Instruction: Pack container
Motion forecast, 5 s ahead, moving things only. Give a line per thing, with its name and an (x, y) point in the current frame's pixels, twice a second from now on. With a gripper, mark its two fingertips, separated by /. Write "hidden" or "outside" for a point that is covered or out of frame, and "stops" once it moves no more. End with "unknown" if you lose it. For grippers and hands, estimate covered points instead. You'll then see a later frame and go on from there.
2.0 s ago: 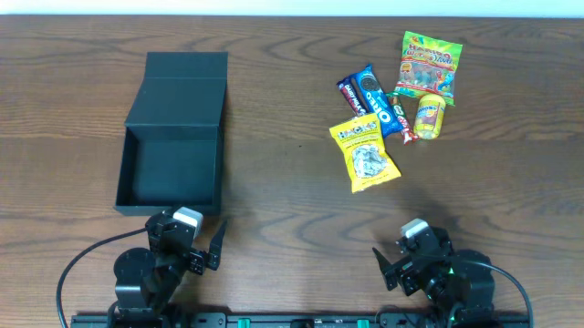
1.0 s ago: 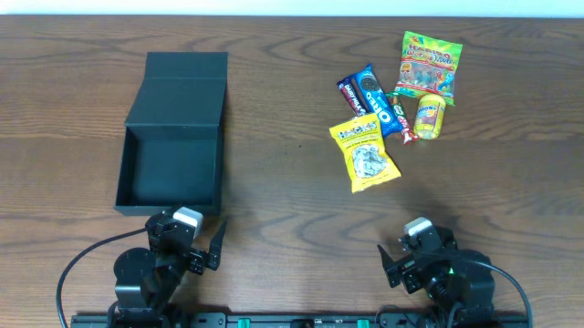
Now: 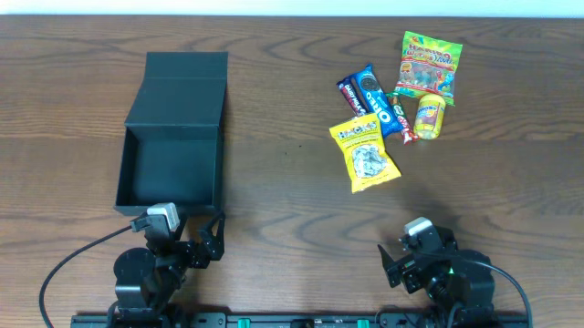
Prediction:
dark box with hinged lid: (173, 135) (173, 135) (173, 135) (173, 135) (173, 135) (177, 134) (202, 128) (250, 124) (274, 119) (278, 118) (278, 118)
robot's left gripper: (186, 214)/(222, 214) (191, 206)/(227, 211) (180, 174)/(222, 180) (194, 165)/(237, 174) (201, 161)/(242, 170) (212, 173)/(238, 177) (237, 165)/(238, 165) (294, 155)/(295, 155) (319, 152)/(326, 151) (298, 149)/(333, 150) (221, 161)/(268, 166)

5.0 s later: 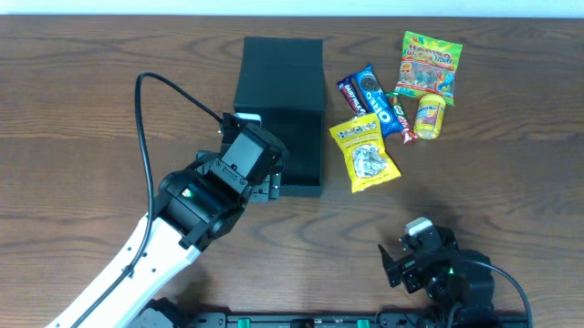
blue Oreo pack: (376, 100) (376, 100) (376, 100) (376, 100) (376, 100) (376, 100) (376, 100) (378, 98) (387, 89) (396, 79) (341, 108)
robot's left gripper: (221, 161)/(268, 166) (235, 170)/(282, 176) (237, 171)/(284, 178) (237, 171)/(285, 178) (236, 167)/(286, 174) (236, 167)/(286, 174) (236, 167)/(286, 174) (236, 167)/(286, 174) (235, 169)/(284, 177) (186, 158)/(239, 158) (149, 177)/(205, 170)
robot's right gripper: (381, 247)/(423, 226) (376, 238)/(418, 214) (373, 217)/(394, 216) (380, 170)/(407, 171) (385, 95)/(427, 98) (368, 77)/(405, 71) (357, 81)/(389, 75) (360, 89)/(384, 84) (364, 92)/(379, 89) (378, 59)/(397, 56) (310, 89)/(328, 86)

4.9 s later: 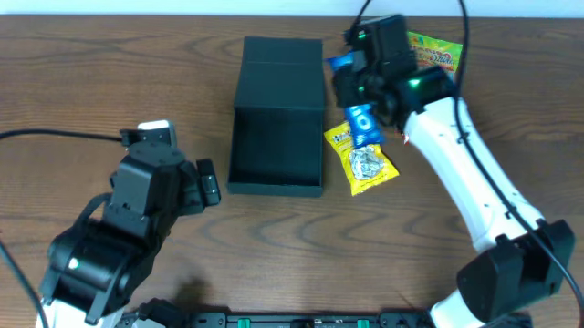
blue Oreo pack: (355, 99) (284, 140) (276, 146) (276, 139) (278, 138) (278, 137) (277, 137) (278, 130) (281, 126) stops
robot's left gripper: (150, 173)/(206, 165) (153, 182)/(209, 175) (154, 182)/(210, 176) (154, 182)/(210, 176) (154, 181)/(210, 175) (154, 181)/(210, 175) (156, 182)/(212, 176) (157, 182)/(212, 176) (157, 183)/(212, 177) (155, 189)/(211, 183) (158, 189)/(213, 184)
robot's right gripper: (330, 83)/(348, 81) (261, 131)/(272, 115) (258, 145)/(261, 128) (259, 134)/(262, 118) (256, 139)/(262, 109) (266, 131)/(276, 108) (251, 148)/(251, 148) (246, 140)/(246, 140) (253, 134)/(253, 134) (267, 103)/(267, 103) (415, 75)/(415, 75)

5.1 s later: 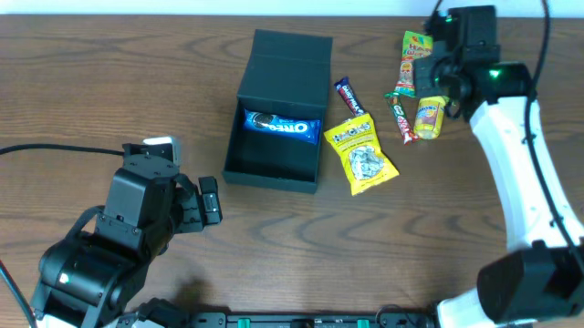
green Haribo bag: (428, 67) (428, 67) (428, 67) (427, 67) (427, 67) (426, 67) (429, 67) (422, 58) (401, 35) (360, 46) (281, 123)
yellow Mentos bottle: (429, 117) (429, 117) (431, 135) (430, 137) stops
robot's left gripper: (158, 189)/(213, 184) (158, 188)/(213, 183) (159, 187)/(214, 182) (160, 184)/(214, 179) (160, 184)/(214, 180) (160, 184)/(214, 180) (160, 184)/(214, 180) (160, 184)/(214, 180) (155, 181)/(210, 177) (98, 212)/(160, 208) (96, 222)/(158, 219)
robot's right gripper: (431, 69)/(431, 69) (438, 66)/(438, 66) (430, 107)/(430, 107) (407, 86)/(442, 91) (421, 55)/(457, 69) (403, 69)/(439, 80) (418, 75)/(427, 78) (426, 82)/(426, 82) (433, 37)/(433, 37) (346, 51)/(346, 51) (278, 132)/(278, 132)

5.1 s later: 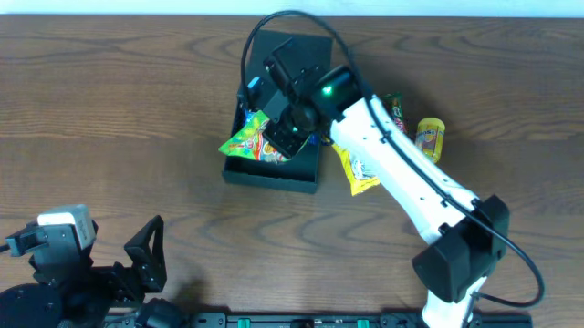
dark box with hinged lid: (280, 112) (280, 112) (280, 112) (280, 112) (281, 112) (283, 112) (285, 114) (285, 114) (285, 116) (290, 124) (297, 128)
blue Oreo pack: (281, 126) (281, 126) (281, 126) (281, 126) (282, 125) (284, 125) (287, 126) (287, 126) (287, 128) (290, 135) (297, 141)
green Haribo bag: (265, 138) (270, 159) (271, 157) (272, 157) (274, 156) (278, 155) (282, 158) (282, 158) (285, 161) (292, 169) (298, 175)
yellow Hacks candy bag: (361, 155) (361, 155) (361, 155) (361, 155) (361, 155) (361, 155) (361, 155) (361, 155) (361, 155) (365, 157) (372, 160)
robot's left gripper: (96, 223)/(159, 219) (96, 223)/(158, 220) (95, 223)/(157, 219) (95, 224)/(158, 220) (95, 224)/(158, 220) (95, 224)/(158, 220) (102, 224)/(163, 219) (129, 217)/(186, 213) stops
robot's right gripper: (273, 138)/(273, 138) (264, 171)/(282, 145) (277, 157)/(277, 157) (295, 171)/(295, 171) (299, 171)/(299, 171) (300, 171)/(300, 171) (299, 137)/(299, 137) (329, 157)/(343, 155) (323, 171)/(332, 171) (341, 180)/(341, 180) (346, 188)/(346, 188)

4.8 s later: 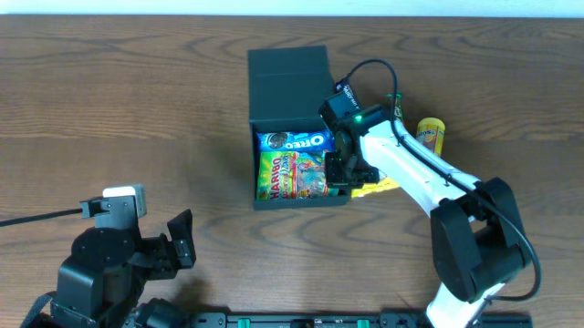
yellow Hacks candy bag: (370, 159) (374, 162) (375, 163) (375, 163) (375, 163) (375, 163) (379, 166) (369, 146) (331, 158) (314, 166) (314, 166)
robot's right gripper: (346, 187)/(346, 187) (346, 189)/(347, 189) (324, 160)/(371, 159) (366, 143)/(416, 135) (367, 170)/(405, 165) (363, 181)/(392, 176) (378, 188)/(388, 186) (369, 159)/(379, 159) (318, 171)/(329, 171) (315, 162)/(315, 162) (313, 176)/(313, 176)

